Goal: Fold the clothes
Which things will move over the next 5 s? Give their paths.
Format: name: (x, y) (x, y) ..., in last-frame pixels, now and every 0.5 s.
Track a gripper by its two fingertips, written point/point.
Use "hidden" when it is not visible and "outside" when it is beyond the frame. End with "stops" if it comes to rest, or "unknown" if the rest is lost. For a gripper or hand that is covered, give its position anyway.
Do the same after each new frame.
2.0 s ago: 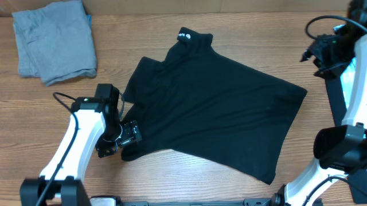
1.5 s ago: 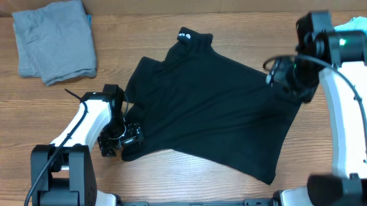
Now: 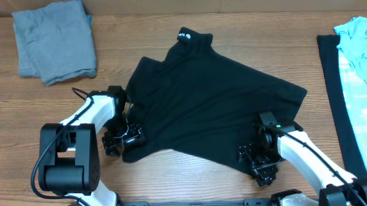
black t-shirt: (211, 106) (212, 107) (212, 108) (217, 103) (222, 99) stops
robot's left gripper: (120, 155)/(142, 145) (132, 151)/(134, 150) (133, 149)/(133, 149) (135, 116)/(135, 116) (149, 89)/(149, 89) (157, 81)/(159, 80) (152, 81)/(167, 77) (149, 93)/(152, 92) (147, 96)/(149, 96) (134, 90)/(139, 89) (127, 92)/(135, 88)
robot's right gripper: (240, 163)/(254, 184) (243, 170)/(250, 180) (252, 175)/(252, 175) (258, 160)/(258, 160) (259, 151)/(259, 151) (270, 148)/(270, 148) (267, 137)/(277, 154) (260, 139)/(263, 142) (255, 144)/(256, 146) (253, 153)/(253, 153) (255, 157)/(255, 157)

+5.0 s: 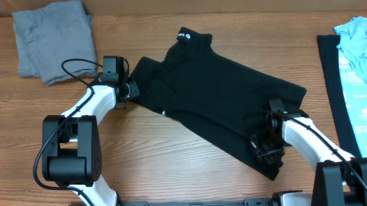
black t-shirt: (221, 98) (221, 98) (224, 98) (228, 98) (230, 99) (230, 99) (230, 99) (221, 100) (212, 100) (208, 101) (206, 101)
robot's left gripper: (127, 92)/(135, 88) (130, 95)/(134, 94) (140, 104)/(144, 102) (153, 105)/(153, 105) (154, 92)/(159, 91) (153, 95)/(153, 95) (161, 107)/(162, 107) (150, 109)/(150, 109) (136, 121)/(136, 121) (136, 109)/(136, 108) (120, 81)/(148, 73)
robot's right gripper: (255, 157)/(255, 157) (261, 152)/(261, 152) (275, 146)/(275, 146) (306, 126)/(306, 129) (315, 105)/(317, 112) (275, 122)/(279, 127) (266, 142)/(269, 147) (264, 146)/(267, 152) (272, 133)/(275, 140) (290, 128)/(294, 136) (290, 87)/(306, 109)

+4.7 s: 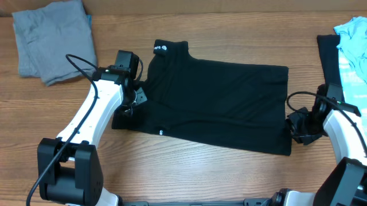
robot's left gripper: (130, 106)/(135, 104) (122, 44)/(151, 38) (137, 38)/(162, 36) (145, 42)/(168, 41) (148, 44)/(168, 44) (158, 44)/(158, 44) (158, 46)/(158, 46) (158, 46)/(158, 46) (157, 47)/(158, 47) (157, 47)/(157, 47) (153, 41)/(153, 41)
robot's right gripper: (286, 126)/(292, 135) (291, 63)/(310, 85) (258, 71)/(280, 87) (258, 73)/(280, 90) (262, 79)/(286, 96) (277, 69)/(300, 86) (281, 67)/(303, 82) (275, 69)/(296, 80) (275, 70)/(288, 75) (282, 73)/(282, 73) (288, 70)/(288, 70)

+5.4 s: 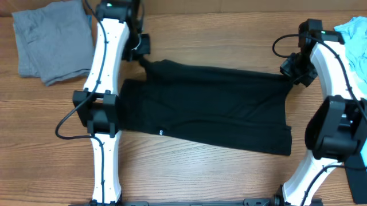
black t-shirt: (206, 105) (205, 111) (203, 116) (202, 118) (202, 120) (201, 120) (201, 120) (201, 120) (199, 119) (189, 114) (177, 111)
robot's left gripper: (139, 61)/(139, 61) (128, 65)/(128, 65) (128, 85)/(128, 85) (126, 105)/(126, 105) (122, 112)/(126, 111) (113, 114)/(134, 109) (136, 98)/(146, 97) (163, 111)/(163, 111) (152, 113)/(152, 113) (130, 113)/(130, 113) (114, 114)/(115, 114)
robot's right gripper: (291, 83)/(292, 83) (296, 98)/(296, 98) (296, 102)/(296, 102) (286, 122)/(286, 122) (291, 130)/(291, 130) (281, 131)/(306, 148) (270, 121)/(289, 135) (256, 120)/(259, 121) (253, 127)/(257, 130) (245, 113)/(250, 117) (249, 98)/(262, 107)

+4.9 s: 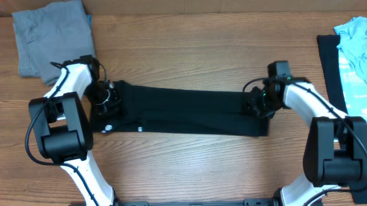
black t-shirt: (178, 110) (171, 111) (169, 111) (169, 111) (169, 111) (178, 110) (188, 110) stops
robot's left gripper: (121, 115)/(121, 115) (92, 107)/(116, 94) (92, 107)/(116, 94) (92, 107)/(116, 94) (92, 108)/(116, 95) stops
robot's right gripper: (244, 106)/(252, 112) (259, 90)/(282, 104) (243, 111)/(263, 123) (231, 114)/(244, 122) (244, 122)/(244, 123) (284, 110)/(285, 111) (250, 105)/(250, 105) (221, 108)/(229, 109) (218, 103)/(237, 108) (246, 95)/(271, 103) (239, 103)/(259, 111)

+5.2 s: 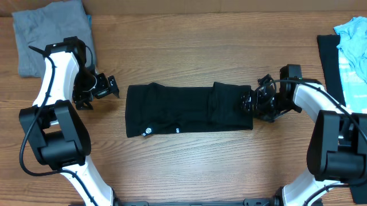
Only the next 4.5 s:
black t-shirt: (189, 109) (189, 109) (194, 109) (204, 107) (209, 107) (210, 106) (210, 106) (212, 106) (203, 106) (177, 107)
robot's left gripper: (94, 109)/(118, 97) (96, 108)/(121, 97) (96, 109)/(121, 98) (100, 106)/(124, 94) (116, 101)/(139, 90) (138, 109)/(158, 99) (143, 108)/(162, 98) (151, 109)/(170, 101) (163, 106)/(174, 102) (139, 110)/(140, 110)
robot's right gripper: (235, 106)/(251, 115) (241, 112)/(241, 113) (250, 113)/(250, 113) (261, 106)/(261, 107) (257, 103)/(278, 116) (257, 104)/(279, 117) stops

